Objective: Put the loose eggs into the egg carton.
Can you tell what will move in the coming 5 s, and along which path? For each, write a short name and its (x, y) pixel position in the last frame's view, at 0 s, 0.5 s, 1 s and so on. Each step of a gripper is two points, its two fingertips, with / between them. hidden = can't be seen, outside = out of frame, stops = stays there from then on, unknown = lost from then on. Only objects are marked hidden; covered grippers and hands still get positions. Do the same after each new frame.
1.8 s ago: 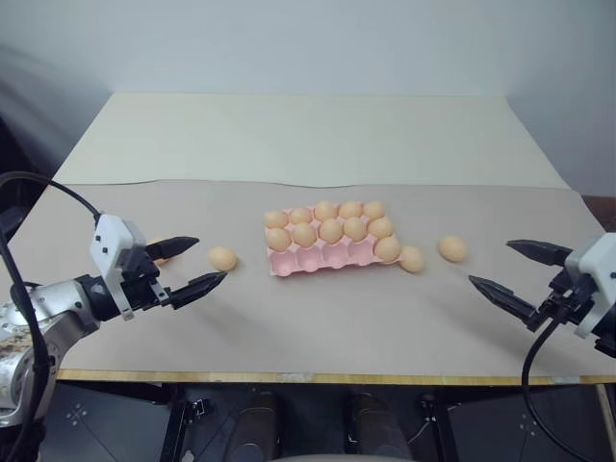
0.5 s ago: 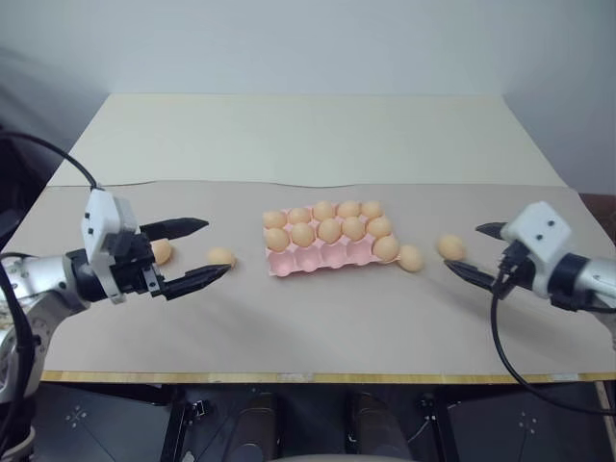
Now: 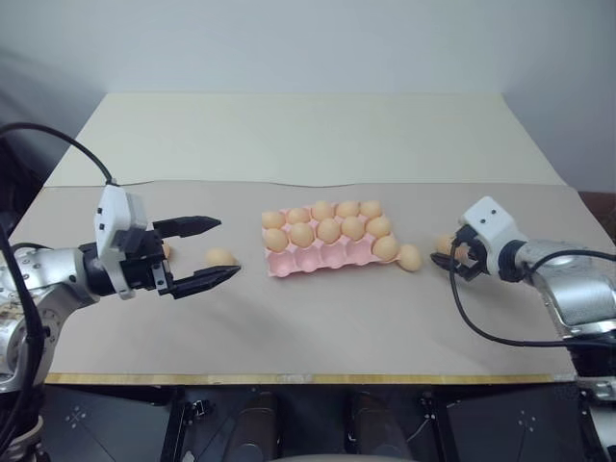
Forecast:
brown egg: (449, 246) (448, 242) (373, 232) (363, 244) (359, 249) (352, 247) (352, 247) (349, 246) (346, 246) hidden (353, 247)
brown egg: (409, 257) (408, 257) hidden (408, 258) (408, 258) (401, 255) (399, 254) (402, 236) (404, 217) (347, 237) (325, 253)
brown egg: (220, 259) (219, 259) (218, 261) (218, 260) (219, 260) (215, 260) (212, 261) (209, 261) (206, 262) (207, 262) (211, 261)
brown egg: (157, 251) (156, 251) (157, 253) (156, 252) (155, 252) (150, 254) (147, 255) (144, 256) (141, 258) (142, 257) (146, 255)
left gripper: (221, 222)/(241, 267) (217, 221)/(238, 267) (218, 203)/(239, 249) (213, 211)/(235, 255) (189, 218)/(214, 255) (188, 230)/(212, 270) (197, 228)/(220, 269) (196, 228)/(220, 269) (195, 227)/(219, 269) (195, 230)/(219, 271) (193, 232)/(217, 272)
right gripper: (456, 238)/(430, 256) (457, 234)/(435, 246) (379, 222)/(357, 244) (397, 202)/(368, 232) (490, 232)/(458, 269) (500, 258)/(472, 295) (430, 244)/(408, 274) (422, 226)/(399, 252) (414, 208)/(390, 231) (357, 225)/(335, 243) (368, 220)/(344, 249)

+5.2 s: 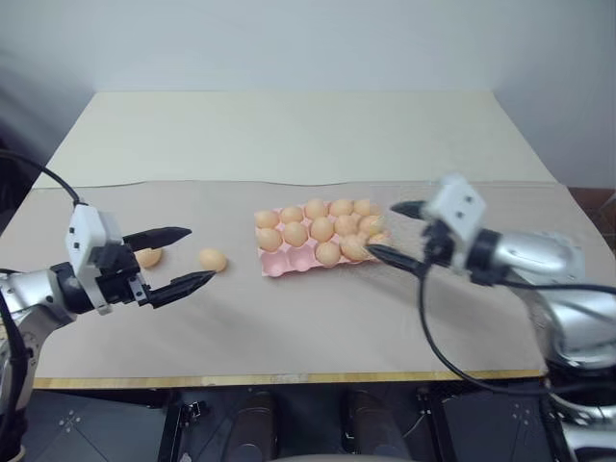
brown egg: (213, 260) (213, 260) (213, 259) (217, 257) (230, 250) (242, 246) (244, 244) (236, 248) (231, 249) hidden hidden
brown egg: (148, 254) (149, 254) (150, 253) (150, 253) (146, 254) (144, 254) (151, 251) (152, 250) (185, 245) (256, 229) (300, 243)
left gripper: (192, 231)/(216, 271) (180, 234)/(209, 268) (169, 236)/(202, 265) (171, 242)/(207, 262) (205, 252)/(239, 268) (186, 243)/(222, 258) (124, 239)/(168, 246) (132, 250)/(170, 252) (174, 243)/(200, 250) (253, 223)/(270, 238) (295, 232)/(311, 253)
right gripper: (390, 208)/(365, 246) (409, 216)/(383, 254) (428, 225)/(402, 262) (439, 229)/(412, 266) (437, 230)/(410, 269) (440, 232)/(413, 272) (435, 234)/(408, 273) (434, 234)/(407, 273) (435, 234)/(407, 274) (438, 235)/(408, 274) (446, 235)/(413, 274)

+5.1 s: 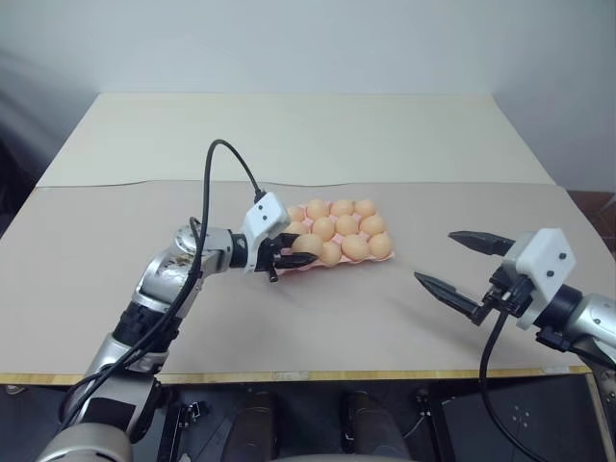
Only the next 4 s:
brown egg: hidden (222, 254) (223, 253) (224, 252) (222, 252) (221, 253) (223, 253) (232, 252) (281, 253)
left gripper: (302, 236)/(318, 257) (287, 219)/(306, 253) (208, 238)/(233, 271) (155, 262)/(184, 293) (182, 249)/(213, 270) (217, 231)/(253, 237) (213, 246)/(250, 250) (222, 246)/(252, 252) (280, 241)/(304, 259)
right gripper: (448, 235)/(414, 273) (449, 236)/(416, 273) (453, 234)/(423, 272) (457, 237)/(430, 275) (458, 236)/(431, 275) (460, 235)/(431, 275) (465, 237)/(435, 277) (466, 237)/(436, 276) (465, 241)/(432, 279)

